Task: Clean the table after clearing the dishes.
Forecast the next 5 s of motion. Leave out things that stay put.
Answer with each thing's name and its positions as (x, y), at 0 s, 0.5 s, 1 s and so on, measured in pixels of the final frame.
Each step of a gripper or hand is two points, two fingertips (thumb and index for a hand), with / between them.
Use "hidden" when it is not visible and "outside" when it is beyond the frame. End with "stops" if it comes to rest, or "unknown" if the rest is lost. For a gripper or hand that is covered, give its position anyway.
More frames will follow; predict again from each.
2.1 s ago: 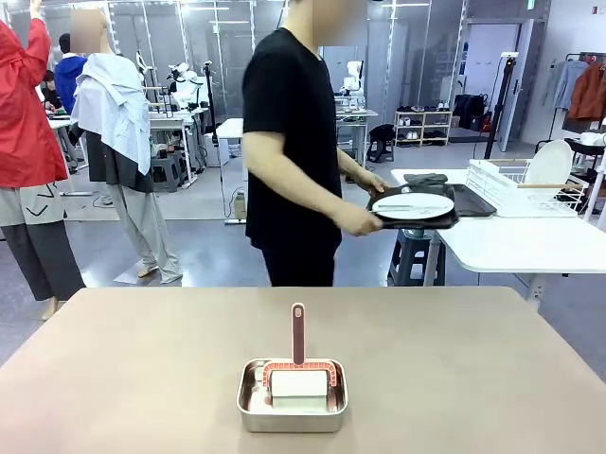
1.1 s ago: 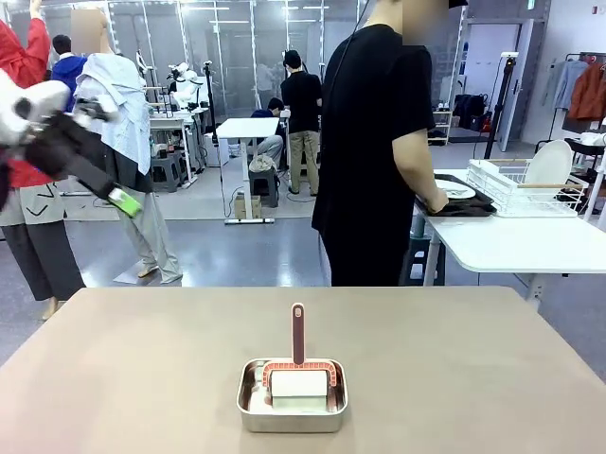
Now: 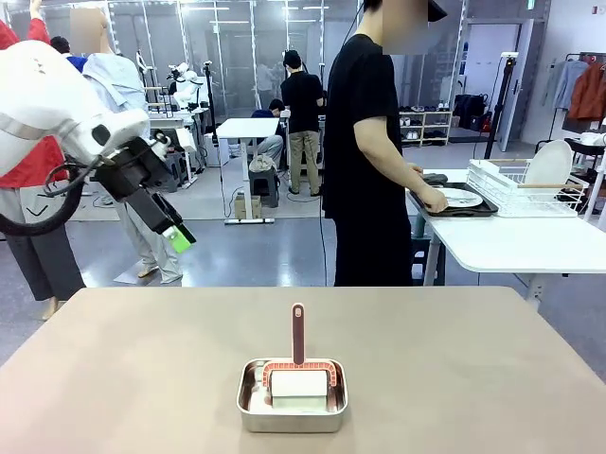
pink lint roller: (299, 361) (299, 361) (299, 361) (299, 361) (299, 361) (299, 361) (299, 361) (299, 361) (299, 361) (298, 359) (283, 329)
dark gray cloth: (426, 179) (426, 179) (424, 179) (436, 166) (449, 153) (457, 142) (448, 137) (439, 131) hidden hidden (431, 157)
silver utensil: (448, 198) (448, 198) (448, 197) (446, 173) (444, 149) (444, 129) (449, 127) (454, 125) (473, 151) (486, 171) (489, 178)
hand on the left: (446, 200)/(442, 209) (446, 189)/(451, 192) (444, 192)/(450, 194) (445, 171)/(449, 175) (447, 151)/(449, 156) (448, 134)/(449, 140) (451, 131)/(452, 138) (454, 129)/(455, 135) (477, 147)/(480, 151) (472, 172)/(478, 173) (442, 195)/(449, 197)
hand on the right: (421, 170)/(420, 177) (420, 177)/(422, 183) outside outside outside (447, 130)/(454, 132) (439, 127)/(446, 130) (431, 125)/(438, 128) outside outside outside
robot's left gripper: (186, 250)/(194, 243) (241, 266)/(251, 255) (283, 292)/(290, 278) (293, 295)/(295, 277) (301, 314)/(301, 295) (299, 332)/(299, 312) (299, 343)/(299, 323) (302, 341)/(302, 326) (302, 341)/(302, 336) (302, 340)/(302, 337) (286, 304)/(284, 300)

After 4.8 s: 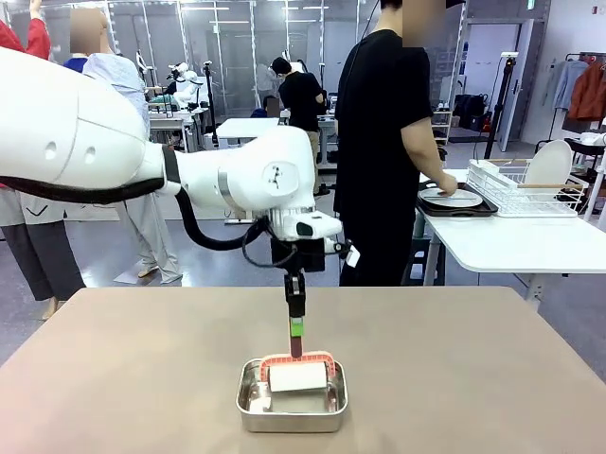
pink lint roller: (297, 355) (260, 290) (210, 288) (215, 295) (219, 303) (223, 314) (221, 325) (204, 330) (173, 329) (131, 328) (92, 326)
dark gray cloth: (429, 156) (434, 158) (437, 160) (442, 150) (447, 141) (445, 141) (436, 139) (424, 141) (421, 150) (423, 156) (428, 154)
silver utensil: (450, 201) (450, 201) (442, 184) (441, 161) (441, 137) (440, 128) (447, 123) (471, 126) (478, 149) (486, 177) (486, 179)
hand on the left: (444, 193)/(452, 194) (439, 198)/(445, 201) (452, 178)/(449, 185) (446, 159)/(445, 166) (440, 140)/(442, 147) (436, 131)/(438, 138) (441, 127)/(444, 133) (467, 131)/(470, 136) (481, 147)/(486, 152) (488, 161)/(492, 167) (470, 188)/(469, 196)
robot's left gripper: (299, 332)/(298, 328) (258, 263)/(252, 262) (204, 264)/(196, 265) (210, 261)/(202, 262) (206, 275)/(199, 278) (214, 293)/(206, 297) (210, 308)/(203, 313) (193, 316)/(188, 321) (160, 317)/(155, 322) (112, 315)/(106, 320) (72, 310)/(64, 314)

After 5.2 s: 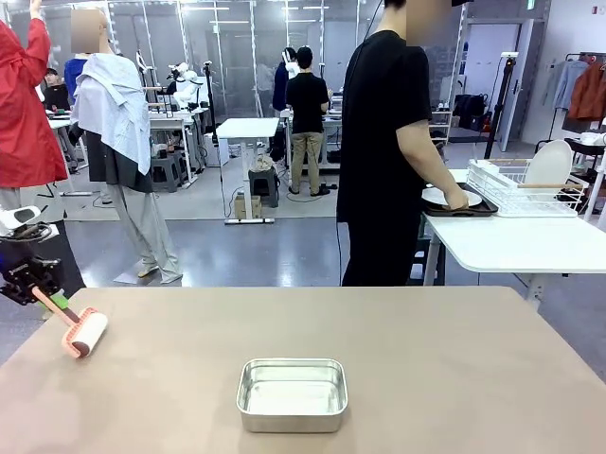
pink lint roller: (76, 325) (43, 300) (34, 292) (33, 290) (33, 288) (56, 253) (170, 227) (219, 270) (231, 288) (266, 319) (289, 345)
white plate: (451, 197) (449, 179) (452, 164) (457, 155) (459, 149) (472, 141) (522, 140) (540, 158) (537, 168) stops
dark gray cloth: (430, 153) (450, 156) (462, 147) (458, 141) (451, 141) (453, 155) (436, 163) (422, 166) hidden (419, 170) (425, 171)
hand on the left: (463, 199)/(460, 208) (458, 177)/(453, 187) (459, 161)/(454, 171) (463, 150)/(461, 160) (465, 143)/(464, 153) (477, 135)/(475, 146) (536, 120)/(532, 130) (552, 133)/(550, 144) (553, 142)/(555, 150) (546, 167)/(541, 177) (478, 211)/(469, 222)
hand on the right: outside (445, 156)/(453, 159) (447, 146)/(455, 146) (443, 140)/(452, 139) (439, 139)/(448, 138) (438, 151)/(449, 150) (426, 157)/(435, 160) outside outside outside (423, 156)/(429, 158)
robot's left gripper: (61, 309)/(52, 313) (30, 288)/(20, 290) (18, 265)/(7, 267) (20, 270)/(9, 272) (20, 269)/(9, 271) (49, 229)/(40, 228) (168, 199)/(164, 193) (224, 266)/(226, 257) (224, 269)/(226, 261) (270, 302)/(273, 293) (292, 328)/(295, 320)

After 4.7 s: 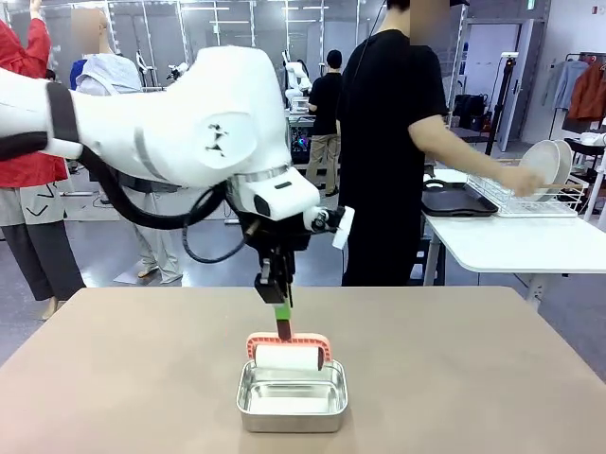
pink lint roller: (287, 337) (291, 350) (292, 356) (294, 362) stops
hand on the left: (541, 183)/(531, 194) (436, 231)/(428, 240) (415, 230)/(414, 237) (395, 228)/(400, 234) (393, 229)/(402, 232) (394, 227)/(403, 230) (350, 232)/(357, 237) (266, 233)/(265, 242) (261, 238)/(260, 248) (256, 244)/(255, 253) (254, 251)/(251, 260)
hand on the right: outside (423, 156)/(429, 158) (421, 163)/(428, 163) (419, 169)/(427, 169) outside outside outside (368, 223)/(370, 229) (355, 238)/(357, 246) (342, 253)/(344, 263) (352, 261)/(355, 270)
robot's left gripper: (286, 316)/(290, 308) (292, 331)/(294, 324) (297, 346)/(299, 339) (298, 346)/(300, 340) (293, 344)/(300, 321) (290, 326)/(296, 302) (288, 320)/(294, 295) (288, 320)/(294, 295) (291, 310)/(294, 289) (209, 231)/(201, 234) (36, 244)/(25, 266)

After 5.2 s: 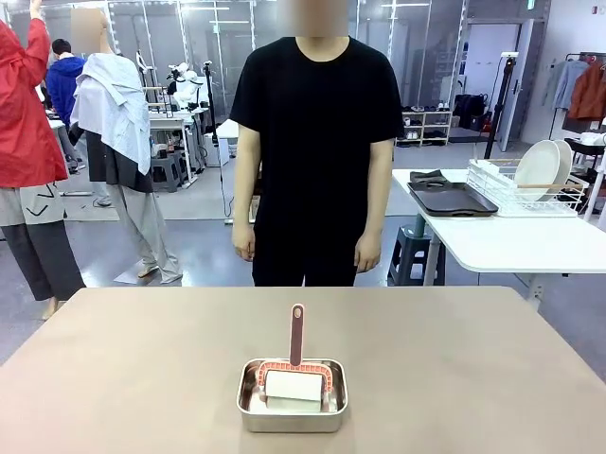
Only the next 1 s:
hand on the left: (253, 253)/(250, 262) (246, 258)/(241, 267) (241, 265)/(239, 274)
hand on the right: (356, 264)/(359, 273) (338, 269)/(340, 278) (336, 265)/(339, 274)

